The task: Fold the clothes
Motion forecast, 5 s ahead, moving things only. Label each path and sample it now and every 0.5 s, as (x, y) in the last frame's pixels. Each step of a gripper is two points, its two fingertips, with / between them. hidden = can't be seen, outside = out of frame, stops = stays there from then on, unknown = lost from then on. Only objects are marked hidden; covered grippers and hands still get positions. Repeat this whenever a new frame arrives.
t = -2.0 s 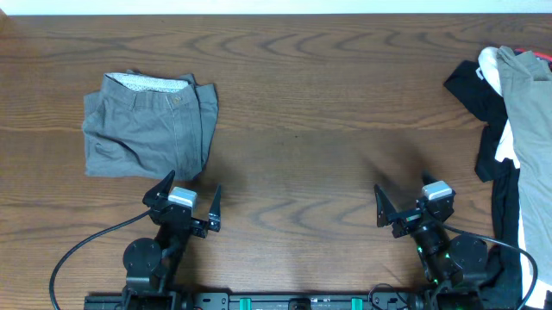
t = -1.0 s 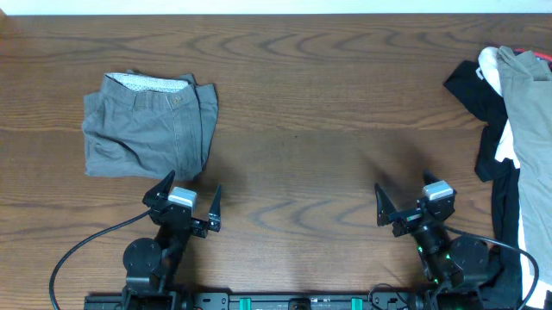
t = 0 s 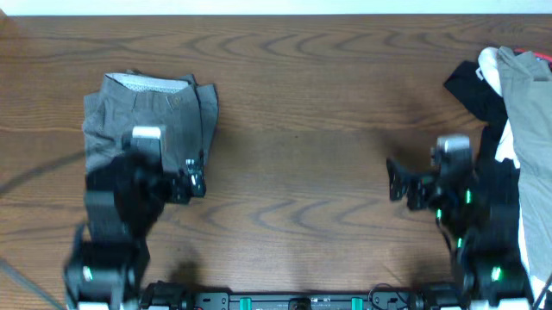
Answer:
khaki shorts: (535, 159) (535, 159) (535, 159) (535, 159) (535, 157) (536, 154) (476, 145) (401, 134) (366, 131) stops
robot's left gripper: (152, 146)/(202, 150) (139, 102)/(195, 105) (146, 102)/(199, 105) (152, 106)/(203, 108) (152, 106)/(203, 108) (152, 106)/(203, 108) (152, 106)/(203, 108) (130, 115)/(186, 116) (140, 120)/(193, 121) (190, 132)/(232, 133) (221, 143)/(259, 149)
robot's right gripper: (389, 157)/(435, 150) (382, 87)/(428, 80) (470, 50)/(513, 68) (525, 47)/outside (504, 62)/(532, 72) (519, 67)/(519, 67) outside (284, 95)/(285, 94) (242, 134)/(256, 121) (370, 78)/(393, 82) (493, 74)/(493, 74)

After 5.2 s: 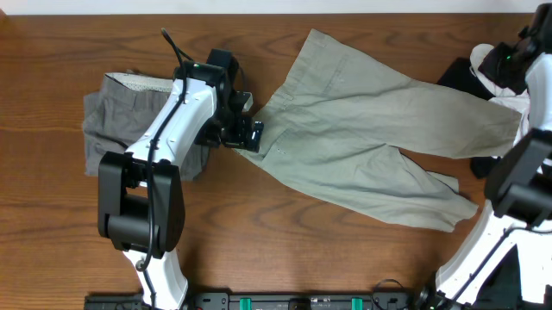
khaki shorts: (364, 132) (364, 132) (364, 133) (364, 134) (363, 134) (354, 137) (336, 142) (328, 143) stops
black garment: (505, 171) (514, 177) (524, 183) (528, 186) stops
white garment: (521, 159) (531, 159) (541, 159) (545, 159) (545, 159) (545, 159) hidden (545, 159) (545, 159) hidden (545, 159)
robot's left gripper: (221, 145)/(258, 151) (220, 147)/(258, 153) (220, 147)/(258, 153) (225, 132)/(261, 139) (226, 144)/(251, 149) (229, 160)/(230, 160) (211, 159)/(212, 159) (209, 160)/(210, 160) (209, 158)/(211, 158) (207, 149)/(211, 150) (207, 148)/(211, 148)
robot's right gripper: (490, 76)/(490, 76) (507, 121)/(507, 121) (542, 121)/(545, 125) (522, 59)/(531, 70) (451, 78)/(462, 86) (459, 105)/(476, 115) (454, 140)/(454, 140) (421, 92)/(421, 92) (405, 78)/(410, 82) (402, 128)/(427, 136) (398, 200)/(410, 204)

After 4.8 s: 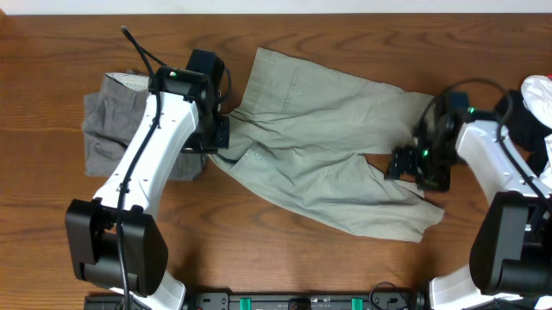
khaki shorts: (328, 143) (321, 139) (332, 116) (333, 117) (333, 117) (333, 117) (330, 108) (328, 100) (328, 107) (329, 114) (329, 117)
robot's left gripper: (207, 149)/(211, 149) (207, 146)/(211, 146) (213, 127)/(215, 127) (215, 119)/(217, 119) (215, 119)/(217, 119) (215, 119)/(217, 119) (213, 123)/(215, 124) (211, 117)/(212, 117) (220, 109)/(225, 109) (241, 91)/(242, 91) (228, 142)/(244, 142)
robot's right gripper: (386, 178)/(416, 188) (388, 182)/(388, 182) (406, 97)/(406, 97) (408, 110)/(423, 120) (406, 145)/(427, 158) (398, 175)/(411, 185) (399, 151)/(399, 151) (439, 125)/(439, 125) (445, 129)/(445, 129) (440, 134)/(440, 134) (425, 133)/(436, 143)

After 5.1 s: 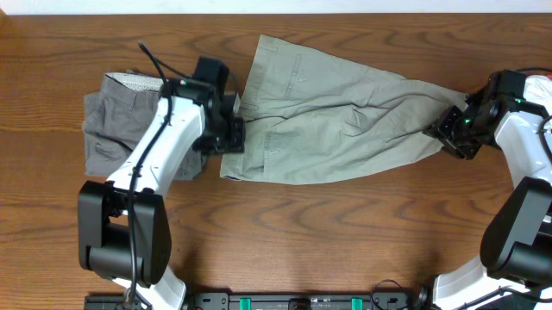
robot's left gripper: (226, 151)/(244, 150) (225, 173)/(235, 172) (224, 169)/(225, 169) (209, 118)/(210, 118) (206, 115)/(208, 115) (202, 122)/(203, 122) (202, 124)/(203, 124) (202, 124)/(203, 124) (202, 125)/(203, 125) (203, 129)/(204, 129) (204, 122)/(205, 121)
robot's right gripper: (425, 131)/(437, 143) (423, 135)/(437, 148) (425, 166)/(425, 166) (420, 124)/(420, 124) (401, 143)/(401, 143) (417, 168)/(436, 179) (416, 145)/(440, 155) (404, 154)/(417, 158) (412, 116)/(412, 116) (451, 108)/(451, 108) (453, 102)/(453, 102)

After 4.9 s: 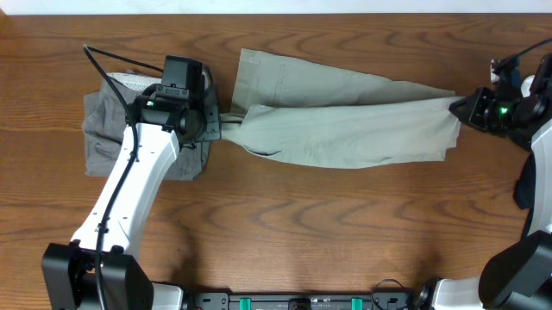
khaki shorts: (333, 112) (335, 104) (325, 107) (319, 110) (317, 110) (329, 104) (328, 106) (327, 107) stops
robot's left gripper: (204, 125)/(204, 125) (210, 95)/(211, 95) (207, 94)/(209, 94) (207, 95)/(212, 95) (207, 98)/(212, 98) (207, 98)/(212, 98) (209, 112)/(219, 112) (220, 148)/(239, 147) (251, 168)/(253, 169) (244, 161)/(245, 161) (240, 136)/(244, 136)
robot's right gripper: (452, 107)/(452, 107) (446, 86)/(446, 86) (422, 116)/(432, 124) (397, 140)/(412, 147) (392, 114)/(392, 114) (424, 91)/(429, 96) (419, 105)/(423, 109) (386, 94)/(390, 96) (390, 102)/(394, 104) (405, 107)/(410, 108) (404, 107)/(410, 109)

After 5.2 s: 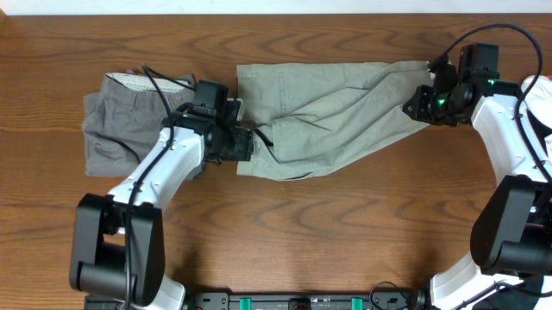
khaki shorts: (323, 113) (323, 114) (323, 115) (322, 116) (313, 118) (304, 121) (305, 121) stops
robot's left gripper: (229, 146)/(253, 148) (234, 165)/(254, 168) (242, 183)/(254, 186) (251, 183)/(252, 183) (203, 153)/(204, 153) (196, 150)/(197, 150) (196, 149)/(197, 149) (195, 152)/(196, 152) (192, 146)/(193, 146) stops
robot's right gripper: (404, 108)/(410, 110) (405, 108)/(412, 110) (405, 108)/(412, 110) (405, 107)/(412, 109) (412, 116)/(424, 120) (396, 126)/(412, 129) (392, 122)/(392, 122) (433, 128)/(433, 128) (407, 103)/(407, 103) (387, 109)/(396, 112) (392, 113)/(404, 111)

